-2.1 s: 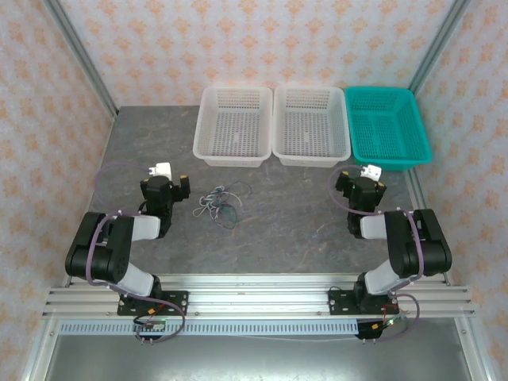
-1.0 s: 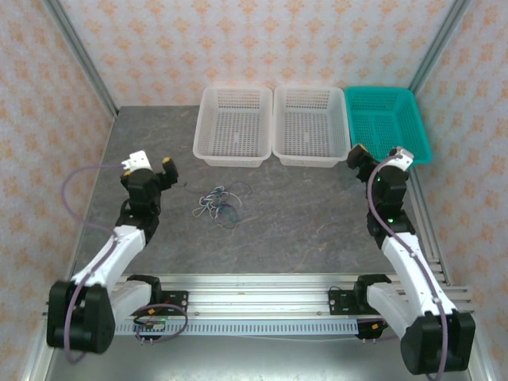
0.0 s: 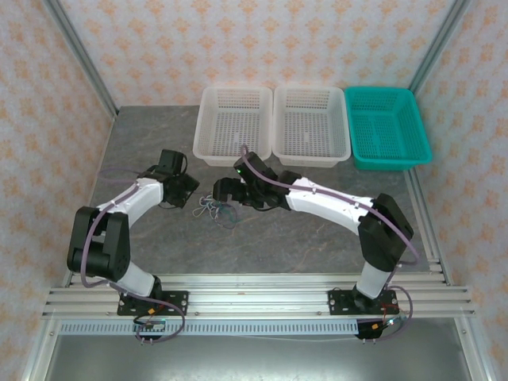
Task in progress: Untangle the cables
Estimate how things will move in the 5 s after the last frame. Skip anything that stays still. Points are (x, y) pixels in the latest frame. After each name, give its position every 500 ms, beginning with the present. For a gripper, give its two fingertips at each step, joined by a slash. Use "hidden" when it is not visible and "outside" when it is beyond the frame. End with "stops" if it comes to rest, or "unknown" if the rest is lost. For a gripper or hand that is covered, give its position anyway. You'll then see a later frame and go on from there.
purple cable: (216, 198) (216, 198) (215, 199) (214, 199) (213, 200) (212, 199) (213, 193) (220, 197) (224, 203) (226, 200) (229, 196)
purple cable: (225, 210) (225, 210) (224, 210) (223, 211) (223, 212) (221, 212) (230, 205) (231, 217) (230, 228) (246, 227) (272, 223)
purple cable: (233, 198) (233, 198) (232, 199) (229, 202) (227, 203) (225, 202) (233, 199) (242, 208) (245, 217) (254, 210) (271, 198)
white cable: (214, 202) (214, 202) (212, 202) (210, 205) (211, 207) (211, 207) (227, 197) (236, 202) (234, 211) (246, 209) (268, 205)
green cable: (222, 208) (222, 208) (222, 208) (222, 210) (221, 208) (218, 205) (226, 201) (235, 210) (237, 219) (248, 213) (268, 200)
robot's left gripper: (186, 198)/(194, 187) (191, 194)/(191, 194) (187, 189)/(187, 189) (191, 187)/(192, 187) (189, 190)/(189, 190) (190, 187)/(191, 187) (153, 175)/(153, 175) (163, 178)/(163, 178) (186, 188)/(187, 188) (184, 189)/(184, 189) (174, 187)/(174, 187)
robot's right gripper: (218, 194)/(243, 198) (216, 187)/(241, 190) (232, 202)/(248, 203) (222, 200)/(241, 199) (221, 195)/(232, 193) (218, 203)/(230, 199) (271, 190)/(271, 190) (297, 204)/(308, 209) (241, 190)/(258, 187) (233, 205)/(242, 202) (243, 202)/(243, 202)

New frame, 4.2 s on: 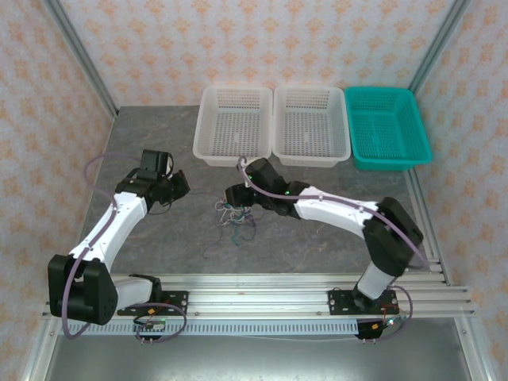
purple cable: (224, 203) (227, 198) (231, 194) (234, 189) (239, 187) (243, 185) (248, 184) (254, 183) (260, 184) (264, 193) (263, 199)
purple cable: (230, 229) (256, 225) (282, 222) (308, 218) (307, 223) (307, 227) (306, 230) (306, 231) (306, 232) (305, 236) (309, 240)
purple cable: (245, 217) (261, 205) (277, 193) (294, 181) (296, 188) (299, 195) (300, 199) (299, 200) (297, 201) (296, 205) (303, 209)
white cable: (233, 212) (255, 207) (276, 203) (298, 198) (305, 201) (313, 203) (317, 206) (316, 209) (315, 212) (312, 216) (316, 221)
green cable: (237, 220) (256, 208) (276, 196) (296, 183) (308, 187) (320, 191) (326, 193) (321, 193) (317, 194) (313, 199) (321, 206)
robot's left gripper: (186, 188)/(186, 187) (183, 189)/(183, 189) (159, 185)/(159, 185) (145, 188)/(145, 188) (131, 191)/(131, 191) (142, 187)/(142, 186) (156, 185)/(174, 175) (226, 186)/(246, 196) (240, 191)/(260, 188) (269, 202)/(283, 196) (272, 205)/(274, 204)
robot's right gripper: (229, 194)/(243, 189) (236, 203)/(239, 202) (262, 196)/(263, 196) (335, 196)/(335, 196) (362, 205)/(362, 205) (355, 212)/(357, 215) (335, 179)/(352, 192) (313, 187)/(333, 198) (321, 200)/(321, 200) (314, 208)/(314, 208) (313, 208)/(313, 208)

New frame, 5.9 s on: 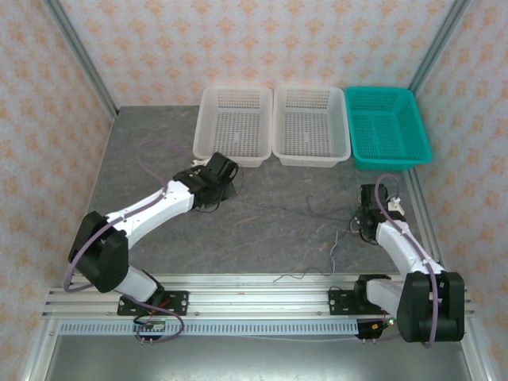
purple cable: (250, 200) (213, 176) (220, 138) (227, 114) (229, 123) (235, 134) (234, 130) stops
purple cable: (327, 248) (327, 248) (327, 248) (327, 248) (327, 248) (327, 248) (327, 248) (327, 248) (326, 247) (316, 237) (292, 214)
white cable: (344, 234) (345, 232) (346, 231) (346, 230) (346, 230) (346, 230) (346, 230) (346, 230) (346, 230) (342, 230) (333, 230)
robot's left gripper: (222, 190)/(222, 190) (191, 155)/(191, 155) (190, 81)/(190, 81) (210, 30)/(210, 30) (225, 66)/(225, 66) (202, 96)/(218, 92) (255, 168)/(267, 175) (299, 262)/(309, 274) (302, 268)/(306, 274) (293, 232)/(293, 232) (267, 213)/(267, 213)
robot's right gripper: (366, 217)/(370, 224) (364, 208)/(372, 223) (354, 175)/(364, 195) (352, 172)/(361, 192) (352, 173)/(361, 193) (352, 174)/(361, 194) (344, 199)/(360, 216) (346, 201)/(361, 218) (347, 201)/(361, 219) (345, 201)/(360, 219) (347, 213)/(360, 233)

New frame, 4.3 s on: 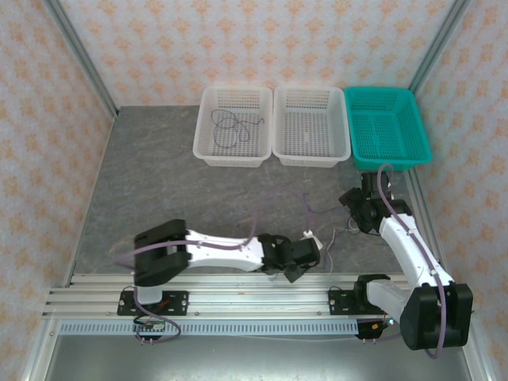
purple cable: (325, 247) (302, 223) (278, 200) (266, 206) (266, 206) (251, 198) (240, 194) (233, 190) (229, 184) (226, 183) (238, 208)
purple cable: (335, 211) (331, 208) (328, 206) (295, 209) (295, 209) (305, 202) (299, 201) (285, 200) (271, 198) stops
white cable: (346, 230) (337, 230) (327, 230) (318, 222) (317, 222) (324, 219) (318, 219) (304, 219) (291, 219) (289, 217) (271, 221)
green cable: (362, 220) (356, 219) (349, 218) (333, 213) (332, 213) (340, 210) (334, 213) (323, 218) (313, 224) (311, 224) (292, 222)
robot's left gripper: (298, 260)/(298, 261) (279, 219)/(279, 219) (228, 185)/(229, 185) (222, 191)/(222, 192) (223, 194)/(223, 194) (199, 189)/(199, 189) (173, 185)/(173, 185) (180, 172)/(180, 172) (181, 171)/(181, 171) (178, 172)/(178, 172) (173, 187)/(192, 183)
robot's right gripper: (347, 201)/(361, 219) (342, 209)/(356, 228) (356, 214)/(366, 233) (337, 192)/(355, 213) (329, 200)/(342, 213) (342, 200)/(342, 201) (345, 200)/(345, 201) (326, 178)/(347, 195) (282, 195)/(300, 183) (270, 186)/(273, 183) (276, 178)/(276, 178)

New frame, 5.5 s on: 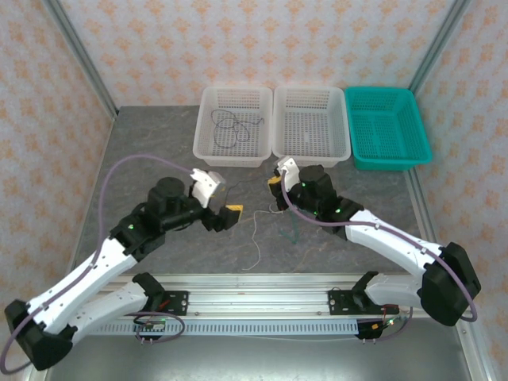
purple cable: (242, 202) (246, 211) (247, 212) (247, 210) (246, 209) (232, 204) (199, 188) (207, 160) (209, 122) (227, 136) (229, 140)
purple cable: (268, 197) (268, 201) (268, 201) (268, 202) (270, 199) (292, 197) (342, 199) (319, 198) stops
white cable: (268, 221) (259, 224) (251, 225) (248, 219) (250, 219) (266, 214) (306, 207) (295, 206) stops
green cable: (290, 222) (282, 225) (272, 225) (263, 221) (267, 220) (288, 219) (328, 230) (320, 228) stops
robot's left gripper: (224, 188)/(241, 206) (241, 181)/(255, 198) (247, 173)/(248, 173) (240, 174)/(240, 174) (236, 174)/(236, 174) (198, 179)/(199, 179) (168, 162)/(168, 162) (177, 112)/(177, 112) (200, 51)/(200, 51) (201, 83)/(224, 80) (219, 123)/(242, 125)
robot's right gripper: (271, 181)/(271, 181) (264, 189)/(264, 189) (268, 203)/(277, 196) (271, 190)/(283, 194) (266, 200)/(274, 207) (288, 192)/(288, 193) (336, 215)/(339, 219) (325, 209)/(329, 214) (325, 205)/(329, 211) (322, 205)/(327, 211) (310, 191)/(320, 199)

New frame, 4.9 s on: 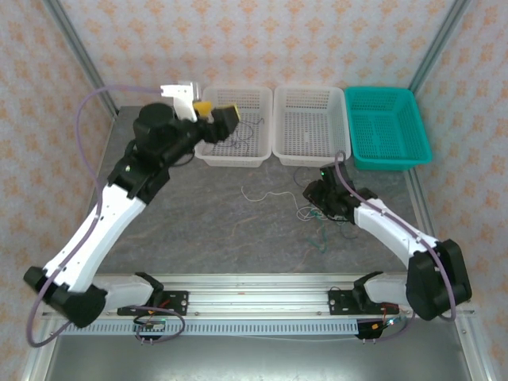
purple cable: (319, 199) (319, 199) (320, 203) (307, 197) (295, 199) (290, 199) (278, 189) (262, 196) (186, 191) (169, 192) (166, 194)
white cable: (294, 205) (295, 206) (295, 211) (287, 203) (278, 203) (279, 201) (294, 197) (298, 215) (240, 220) (228, 221) (232, 220)
green cable: (319, 227) (319, 228) (329, 227) (314, 205) (298, 195) (298, 196) (313, 201) (329, 220) (261, 230) (248, 233) (253, 233)
robot's left gripper: (210, 104)/(234, 105) (235, 175)/(256, 176) (229, 178)/(251, 176) (239, 189)/(259, 180) (247, 200)/(263, 187) (268, 195)/(270, 192) (238, 175)/(239, 175) (200, 179)/(200, 179) (161, 159)/(161, 159) (170, 166)/(170, 166) (168, 167)/(168, 167)
robot's right gripper: (309, 193)/(318, 200) (319, 205)/(334, 218) (324, 211)/(325, 212) (310, 188)/(311, 189) (294, 180)/(296, 180) (291, 183)/(292, 183) (313, 188)/(315, 189) (337, 206)/(341, 211) (338, 209)/(348, 219) (267, 198)/(281, 202) (278, 203)/(278, 203)

